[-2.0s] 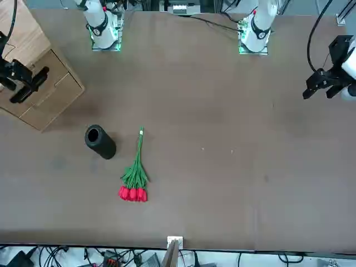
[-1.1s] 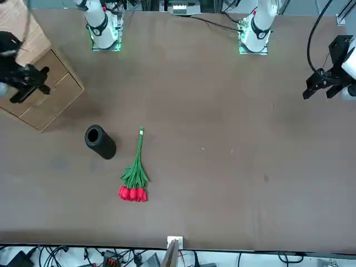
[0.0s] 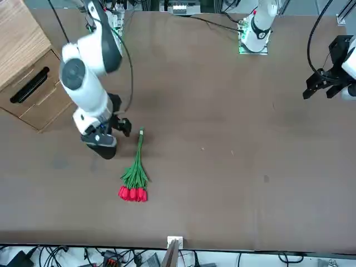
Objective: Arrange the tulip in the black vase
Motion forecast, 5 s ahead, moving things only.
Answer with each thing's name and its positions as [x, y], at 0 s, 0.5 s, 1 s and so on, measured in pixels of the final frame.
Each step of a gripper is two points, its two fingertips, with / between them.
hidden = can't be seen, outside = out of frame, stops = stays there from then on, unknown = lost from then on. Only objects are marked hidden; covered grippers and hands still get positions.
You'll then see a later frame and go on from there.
red tulip bouquet: [135, 174] [135, 174] [135, 174] [135, 174] [135, 174] [135, 174] [135, 174] [135, 174] [135, 174] [134, 178] [127, 186]
left gripper: [128, 136]/[111, 134] [141, 149]/[126, 147] [144, 154]/[131, 153] [146, 157]/[133, 155] [146, 157]/[134, 156] [147, 157]/[135, 156] [147, 157]/[135, 155] [144, 156]/[137, 155] [141, 156]/[137, 155] [140, 158]/[136, 158] [134, 163]/[130, 162]

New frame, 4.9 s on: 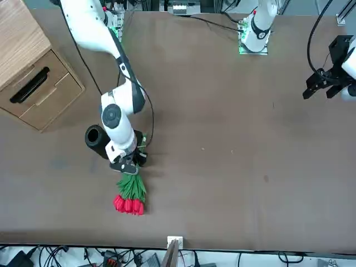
red tulip bouquet: [132, 185] [110, 189] [85, 185] [58, 171] [39, 157] [35, 142] [39, 129] [40, 121] [44, 119] [49, 119] [55, 119]
left gripper: [139, 163]/[135, 162] [120, 164]/[115, 162] [102, 161]/[98, 159] [86, 156]/[83, 152] [75, 149]/[73, 145] [70, 145]/[69, 140] [67, 140]/[67, 135] [64, 135]/[64, 130] [66, 132]/[67, 128] [71, 131]/[71, 127] [75, 131]/[75, 126]

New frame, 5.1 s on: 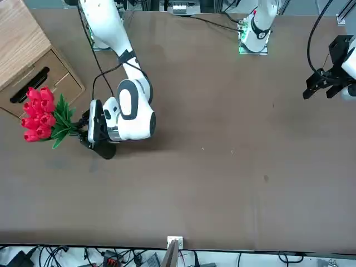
red tulip bouquet: [56, 120] [60, 122] [60, 133] [70, 130] [80, 127] [81, 130] [82, 130] [83, 128] stops
left gripper: [76, 131]/[76, 127] [77, 132]/[78, 128] [76, 141]/[76, 121] [87, 141]/[83, 118] [98, 141]/[90, 115] [101, 141]/[92, 116] [108, 145]/[93, 121] [109, 146]/[90, 125] [81, 150]/[61, 134] [50, 148]/[28, 137] [32, 139]/[7, 133]

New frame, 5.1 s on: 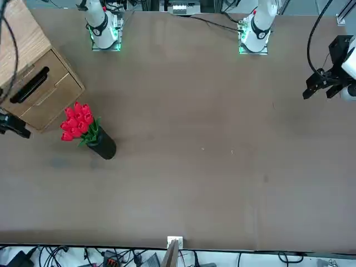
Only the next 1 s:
left gripper: [28, 137]/[3, 132] [35, 113]/[11, 112] [41, 99]/[16, 99]

